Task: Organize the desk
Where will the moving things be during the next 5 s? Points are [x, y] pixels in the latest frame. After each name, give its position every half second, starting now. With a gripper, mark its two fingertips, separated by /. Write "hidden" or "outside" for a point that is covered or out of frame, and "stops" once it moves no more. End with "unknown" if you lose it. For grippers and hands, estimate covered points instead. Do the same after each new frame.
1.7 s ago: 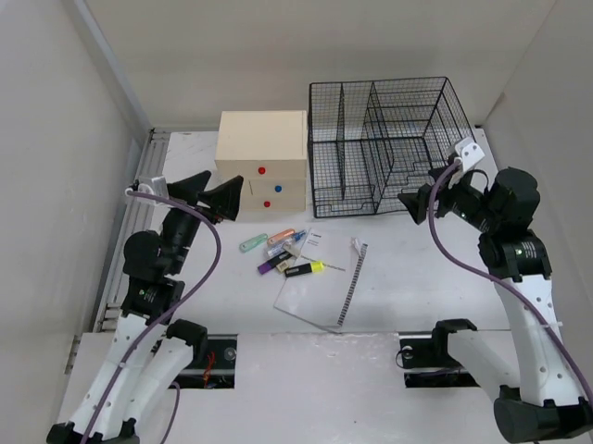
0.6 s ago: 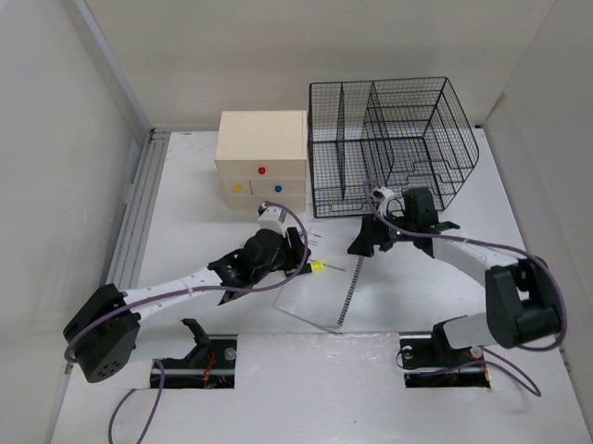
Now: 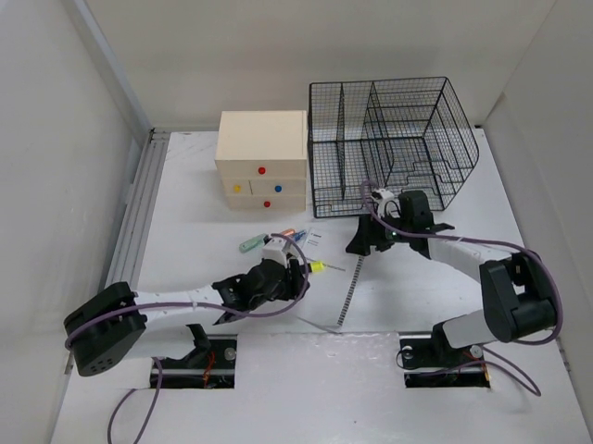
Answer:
white spiral-bound manual: [321, 278] [322, 279] [324, 279] [340, 219] [352, 171] [364, 127] [370, 117] [369, 113] [360, 128] [360, 135] [363, 137]
robot's left gripper: [294, 280]/[308, 283] [304, 281]/[316, 282] [319, 281]/[333, 282] [305, 285]/[330, 288] [305, 285]/[329, 288] [304, 286]/[327, 290] [304, 286]/[327, 290] [310, 285]/[333, 289] [305, 288]/[329, 292] [300, 280]/[324, 284] [292, 277]/[317, 281]
robot's right gripper: [346, 249]/[361, 242] [338, 259]/[353, 253] [343, 256]/[343, 256] [356, 203]/[356, 202] [362, 161]/[362, 161] [382, 117]/[383, 117] [382, 105]/[383, 105] [391, 97]/[391, 97] [369, 118]/[369, 117] [368, 126]/[368, 126] [373, 125]/[373, 125]

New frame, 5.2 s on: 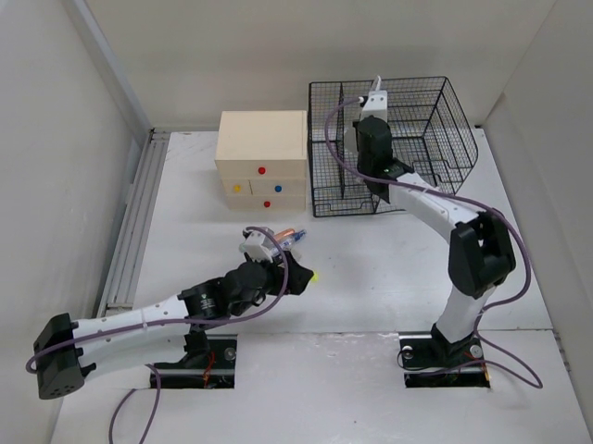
white spiral-bound manual: [363, 138] [361, 140] [366, 140] [364, 141] [358, 143] [353, 145] stops
robot's left gripper: [287, 269]/[311, 271] [284, 263]/[309, 265] [284, 263]/[309, 265] [284, 263]/[309, 265] [280, 262]/[305, 264] [262, 219]/[273, 217] [234, 191]/[243, 186] [255, 183]/[264, 179] [263, 174]/[270, 170] [266, 178]/[268, 177] [260, 180]/[267, 178]
robot's right gripper: [372, 128]/[372, 128] [364, 133]/[364, 133] [378, 131]/[378, 131] [375, 132]/[376, 132] [347, 141]/[378, 134] [390, 117]/[393, 115] [377, 171]/[378, 170] [374, 175]/[376, 173] stops

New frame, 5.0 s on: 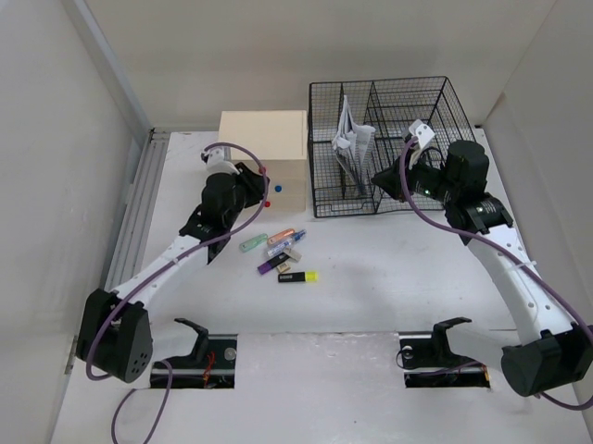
wide wooden drawer with red knob: [261, 165] [261, 165] [261, 165] [260, 177] [259, 181] stops
robot's left gripper: [260, 180]/[267, 178] [259, 173]/[267, 170] [259, 170]/[264, 168] [260, 191]/[265, 189] [256, 210]/[274, 203] [238, 207]/[240, 206] [201, 220]/[225, 217] [201, 220]/[226, 218] [199, 221]/[224, 219] [192, 222]/[217, 219] [186, 222]/[211, 219]
robot's right gripper: [371, 178]/[373, 176] [371, 178]/[373, 176] [371, 178]/[373, 176] [371, 178]/[372, 176] [363, 187]/[374, 173] [310, 245]/[308, 232] [286, 244]/[283, 234] [283, 245]/[279, 234] [282, 250]/[278, 241] [276, 251]/[273, 242] [263, 209]/[263, 198]

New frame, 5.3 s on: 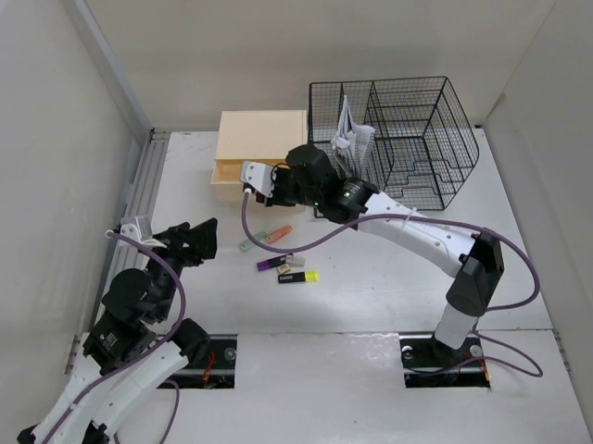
wide wooden drawer with red knob: [258, 181] [259, 180] [260, 181] [260, 181] [260, 181] [260, 176] [261, 165] stops
robot's left gripper: [188, 222]/[214, 218] [189, 222]/[215, 218] [189, 222]/[215, 218] [189, 222]/[215, 218] [189, 222]/[215, 218] [189, 222]/[215, 218] [218, 231]/[237, 222] [241, 223]/[249, 216] [226, 213]/[235, 202] [232, 200]/[240, 190] [237, 189]/[239, 186]
robot's right gripper: [265, 189]/[267, 178] [265, 167]/[269, 155] [264, 173]/[267, 163] [259, 179]/[259, 179] [258, 197]/[258, 197] [266, 188]/[266, 188] [278, 166]/[278, 166] [312, 153]/[312, 152] [323, 164]/[325, 160] stops

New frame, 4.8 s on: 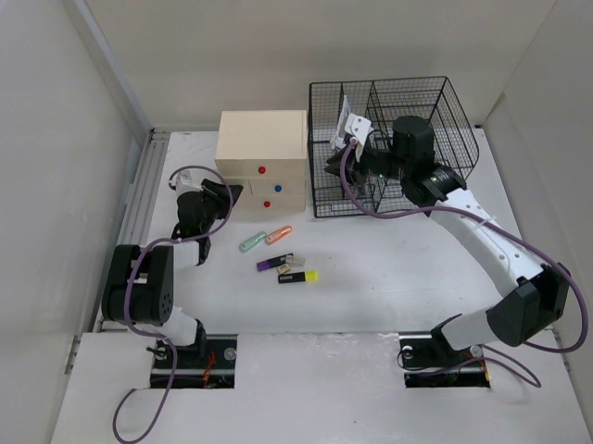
small wooden drawer with yellow knob: [237, 184] [237, 184] [236, 194] stops
robot's left gripper: [234, 193]/[239, 186] [238, 190]/[241, 186] [236, 212]/[239, 209] [232, 221]/[241, 213] [221, 198]/[226, 196] [203, 202]/[231, 199] [200, 206]/[229, 204] [193, 206]/[223, 203] [191, 206]/[221, 203] stops
robot's right gripper: [324, 167]/[325, 163] [323, 169]/[325, 164] [319, 177]/[321, 171] [303, 219]/[302, 203] [300, 254]/[297, 243] [297, 268]/[294, 257] [297, 258]/[296, 255] [279, 224]/[278, 220] [235, 176]/[236, 172] [229, 193]/[230, 187] [233, 200]/[233, 200]

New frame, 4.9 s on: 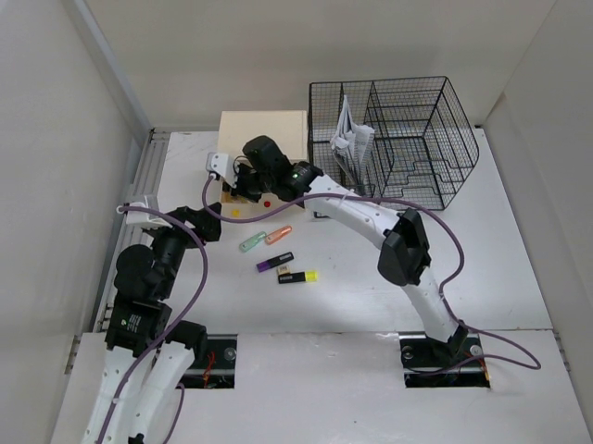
robot's right gripper: [232, 194]/[232, 190] [262, 246]/[262, 246] [280, 261]/[280, 260] [288, 266]/[288, 264] [293, 275]/[290, 267] [290, 283]/[285, 272] [281, 277]/[277, 261] [279, 278]/[275, 261] [275, 279]/[273, 267] [278, 276]/[275, 264] [280, 274]/[277, 266]

